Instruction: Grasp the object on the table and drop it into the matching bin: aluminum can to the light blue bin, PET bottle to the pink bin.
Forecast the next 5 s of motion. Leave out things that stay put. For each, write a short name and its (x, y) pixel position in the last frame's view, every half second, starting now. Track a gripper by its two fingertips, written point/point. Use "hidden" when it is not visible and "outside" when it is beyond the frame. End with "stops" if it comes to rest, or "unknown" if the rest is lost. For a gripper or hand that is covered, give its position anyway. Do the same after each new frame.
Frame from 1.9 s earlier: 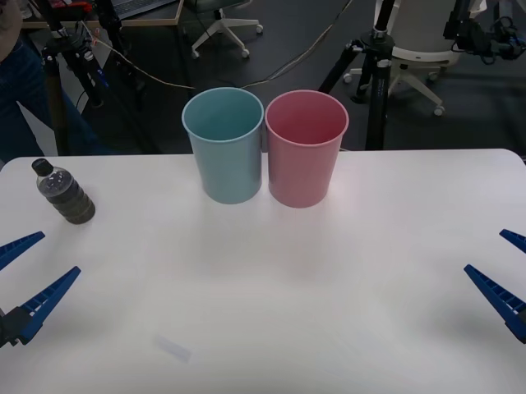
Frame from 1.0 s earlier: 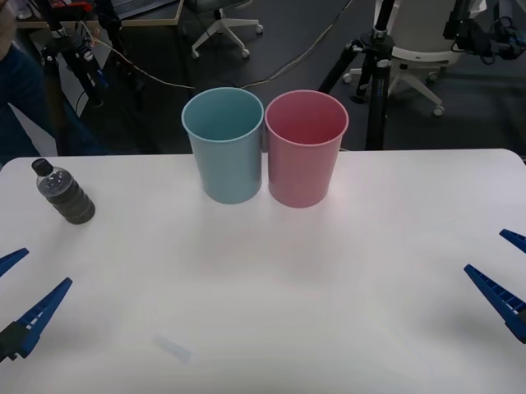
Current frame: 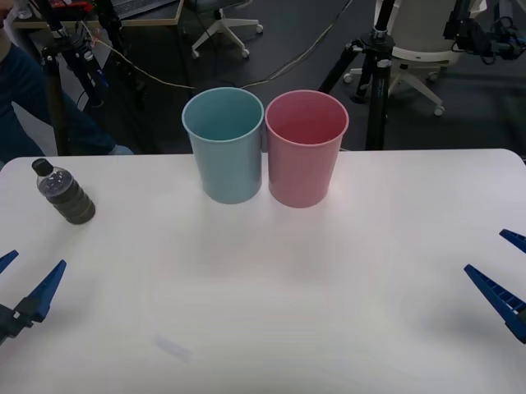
robot's left gripper: (61, 264)/(16, 255) (59, 248)/(16, 242) (62, 235)/(20, 231) (74, 220)/(34, 217) (73, 206)/(32, 206) (80, 201)/(39, 202) (80, 194)/(39, 196) (84, 184)/(44, 187) (91, 185)/(51, 185) (88, 182)/(46, 181) (79, 180)/(50, 179)

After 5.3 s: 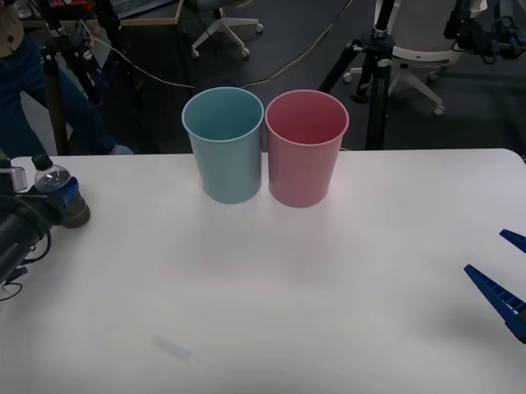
PET bottle with black cap: (62, 194) (69, 203) (75, 212) (81, 221) (88, 223) (114, 198) (158, 145) (219, 88) (261, 55) (290, 41) (301, 45)
robot's left gripper: (69, 179)/(59, 179) (71, 176)/(61, 176) (81, 189)/(71, 188) (92, 206)/(81, 203) (103, 209)/(93, 203) (136, 185)/(126, 175) (181, 137)/(172, 127) (243, 79)/(234, 71) (285, 37)/(276, 32) (315, 26)/(305, 21) (320, 34)/(310, 29)

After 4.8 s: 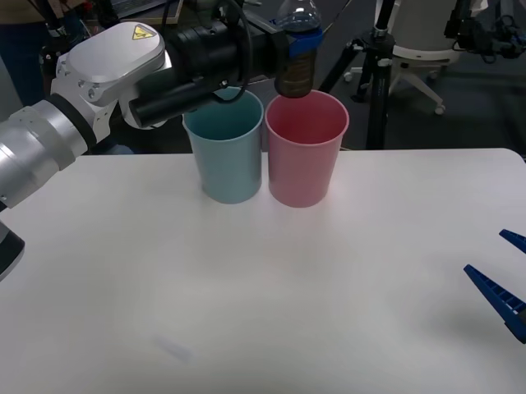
PET bottle with black cap: (298, 40) (306, 52) (310, 55) (308, 104) hidden hidden hidden hidden hidden hidden hidden
robot's left gripper: (318, 29)/(308, 23) (327, 40)/(317, 34) (331, 44)/(321, 39) (342, 47)/(311, 34) (350, 49)/(308, 30) (350, 47)/(309, 26) (326, 48)/(288, 23) (277, 62)/(244, 34) (211, 75)/(180, 43) (156, 105)/(124, 72) (115, 162)/(78, 128)

